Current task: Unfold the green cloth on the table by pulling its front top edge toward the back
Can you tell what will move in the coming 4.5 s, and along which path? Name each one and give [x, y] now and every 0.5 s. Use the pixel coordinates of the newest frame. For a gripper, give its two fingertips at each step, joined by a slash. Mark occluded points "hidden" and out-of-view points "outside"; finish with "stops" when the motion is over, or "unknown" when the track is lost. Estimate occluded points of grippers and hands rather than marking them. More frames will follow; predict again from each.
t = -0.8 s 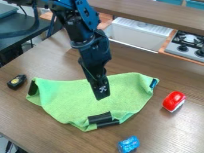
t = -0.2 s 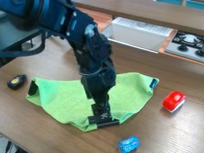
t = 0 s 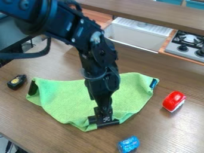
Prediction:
green cloth: [92, 99] [92, 99] [92, 99] [92, 98] [92, 98] [93, 93] [93, 88] [93, 85] [93, 85] [93, 87]
black robot gripper: [105, 125]/[101, 116] [104, 128]/[101, 118] [102, 123]/[99, 114] [99, 106]/[96, 101] [97, 90]/[93, 88] [96, 74]/[94, 72] [96, 58]/[94, 57] [96, 51]/[93, 50] [95, 48]/[92, 47] [91, 46]/[85, 39]

